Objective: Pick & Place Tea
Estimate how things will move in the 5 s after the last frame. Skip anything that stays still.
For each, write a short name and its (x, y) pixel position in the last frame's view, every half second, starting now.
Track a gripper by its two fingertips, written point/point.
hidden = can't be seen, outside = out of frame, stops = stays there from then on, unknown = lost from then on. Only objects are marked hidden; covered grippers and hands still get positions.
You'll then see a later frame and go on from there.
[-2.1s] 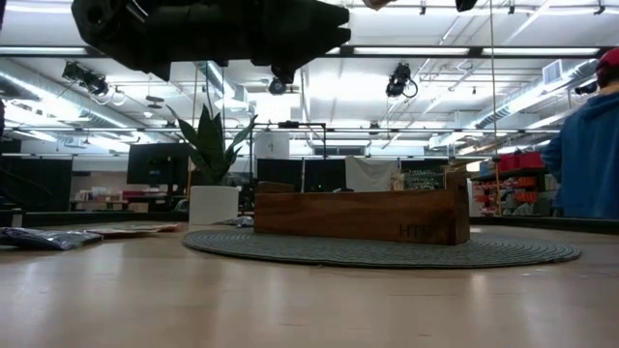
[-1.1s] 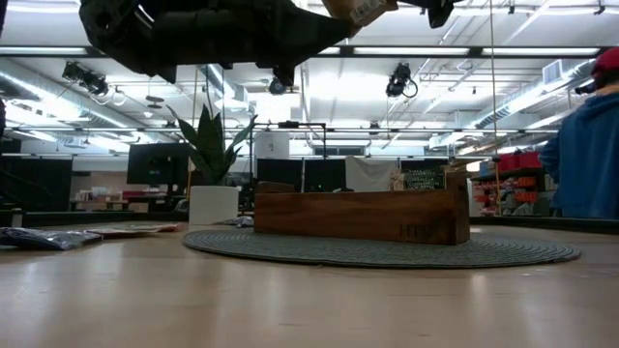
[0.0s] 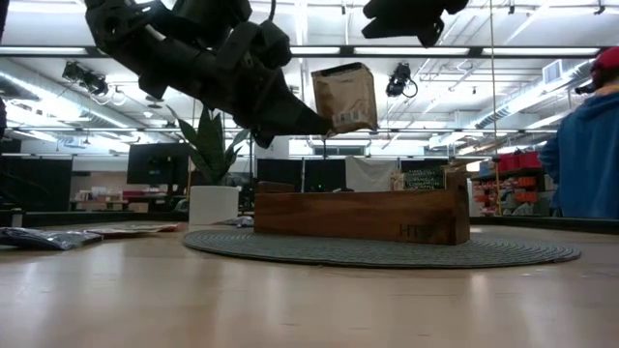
brown paper tea packet: (344, 99) (353, 97) (353, 97) (353, 99) (389, 105) (404, 125) (415, 142) (414, 162) (417, 190) (418, 199) (419, 204)
robot's left gripper: (327, 129)/(327, 129) (333, 123)/(333, 123) (333, 123)/(333, 123) (335, 122)/(335, 120) (319, 142)/(319, 138) (322, 114)/(323, 111) (276, 76)/(275, 71) (262, 64)/(261, 58) (262, 64)/(261, 59) (262, 66)/(261, 61) (262, 70)/(260, 65)
robot's right gripper: (364, 17)/(363, 36) (355, 54)/(355, 69) (351, 69)/(351, 79) (352, 76)/(352, 76) (386, 83)/(386, 83) (402, 99)/(402, 99) (411, 112)/(411, 112) (412, 135)/(412, 135) (415, 165)/(415, 165) (415, 168)/(419, 170) (409, 119)/(413, 122)

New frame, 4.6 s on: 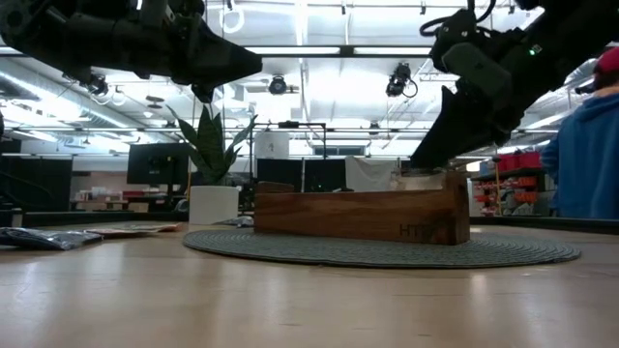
robot's left gripper: (262, 66)/(261, 61) (262, 69)/(260, 64) (254, 98)/(252, 94) (218, 166)/(215, 164) (208, 146)/(207, 143) (162, 136)/(161, 131) (114, 166)/(114, 160) (95, 192)/(99, 179) (92, 219)/(96, 212) (85, 236)/(88, 232) (106, 230)/(106, 229)
robot's right gripper: (413, 160)/(417, 163) (406, 112)/(410, 114) (396, 104)/(398, 103) (386, 107)/(389, 106) (381, 108)/(383, 108) stops

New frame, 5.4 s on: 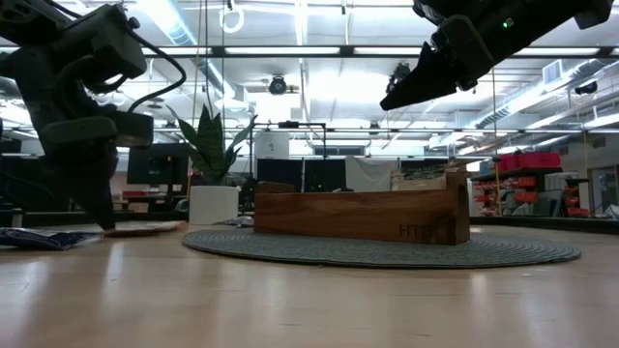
orange and red tea packet: (142, 230) (142, 231) (143, 230) (143, 231) (146, 230) (149, 228) (157, 219) (177, 198) (206, 167) (235, 136) (253, 116)
robot's left gripper: (111, 228)/(111, 228) (115, 225)/(115, 225) (110, 228)/(112, 223) (119, 212)/(121, 206) (127, 213)/(130, 209) (121, 237)/(123, 237) (126, 234)/(126, 234) (145, 210)/(145, 210) (194, 175)/(194, 175) (235, 132)/(235, 132) (244, 120)/(244, 120)
robot's right gripper: (382, 106)/(383, 107) (381, 106)/(382, 107) (382, 107)/(383, 107) (382, 107)/(383, 108) (383, 109)/(384, 109) (383, 109)/(384, 109) (384, 110)/(384, 110) (372, 89)/(373, 91) (348, 59)/(350, 67) (333, 57)/(336, 70) (294, 58)/(303, 74)

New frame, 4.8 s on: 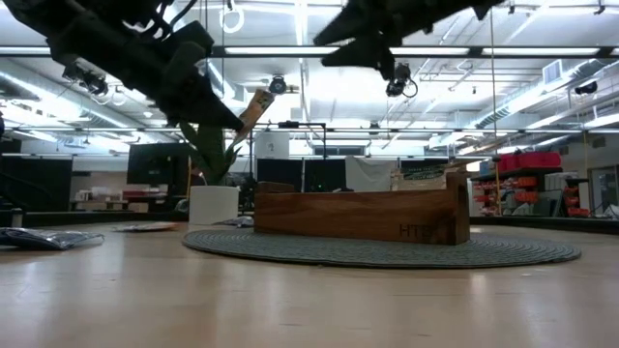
orange and red tea packet: (252, 117) (254, 113) (255, 110) (258, 107) (261, 105) (280, 98) (319, 112) (348, 133) (358, 163) (361, 186) (362, 191)
robot's left gripper: (241, 125)/(241, 125) (245, 119)/(245, 119) (244, 119)/(244, 119) (245, 116)/(246, 116) (247, 113)/(248, 113) (247, 112)/(249, 111) (242, 120)/(247, 118) stops
robot's right gripper: (313, 44)/(320, 63) (268, 62)/(278, 76) (267, 83)/(278, 93) (270, 85)/(277, 93) (273, 89)/(274, 89) (294, 83)/(294, 83) (331, 97)/(331, 97) (354, 113)/(354, 113) (366, 142)/(366, 142) (367, 169)/(367, 169) (367, 170)/(367, 170)

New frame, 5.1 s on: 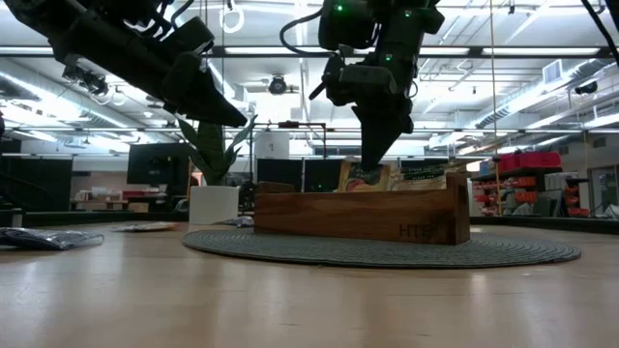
orange and red tea packet: (146, 227) (146, 227) (146, 227) (146, 227) (146, 227) (146, 227) (146, 227) (149, 226) (148, 222) (156, 205) (179, 160)
robot's left gripper: (240, 123)/(245, 122) (237, 128)/(242, 128) (232, 136)/(238, 132) (200, 152)/(207, 146) (156, 201)/(172, 198) (150, 207)/(168, 204) (153, 212)/(167, 207) (151, 227)/(165, 224) (158, 229)/(162, 227) (177, 212)/(178, 212) (213, 147)/(213, 147)
robot's right gripper: (366, 170)/(367, 170) (352, 158)/(356, 160) (289, 125)/(293, 128) (300, 95)/(304, 98) (314, 105)/(317, 109) (311, 100)/(314, 104) (311, 100)/(314, 104) (311, 100)/(314, 104) (312, 102)/(315, 105) (313, 103)/(316, 107) (304, 90)/(309, 97)

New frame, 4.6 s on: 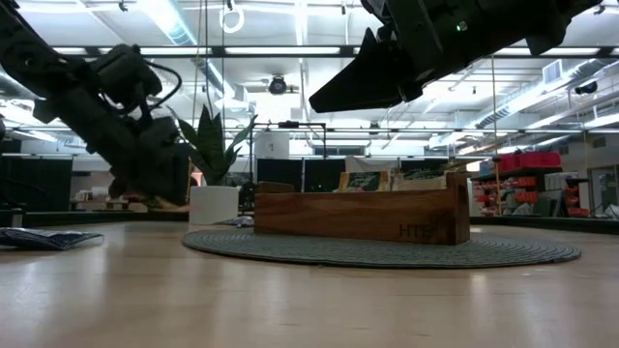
orange and red tea packet: (158, 201) (184, 150) (211, 99) (217, 81) (213, 75) (212, 72) (214, 70) (216, 69) (219, 69) (255, 93) (278, 112)
robot's left gripper: (184, 203)/(184, 203) (217, 137)/(218, 136) (228, 89)/(228, 89) (228, 72)/(229, 72) (228, 61)/(228, 60) (228, 60)/(228, 60) (227, 58)/(227, 57) (227, 51)/(227, 50) (227, 52)/(227, 50) (227, 82)/(226, 76) (228, 91)/(219, 74)
robot's right gripper: (313, 103)/(316, 107) (303, 93)/(309, 101) (288, 83)/(296, 94) (267, 45)/(274, 57) (237, 61)/(246, 72) (218, 75)/(228, 85) (221, 82)/(233, 90) (218, 72)/(228, 81) (220, 84)/(221, 84) (270, 107)/(270, 107) (310, 125)/(310, 125)

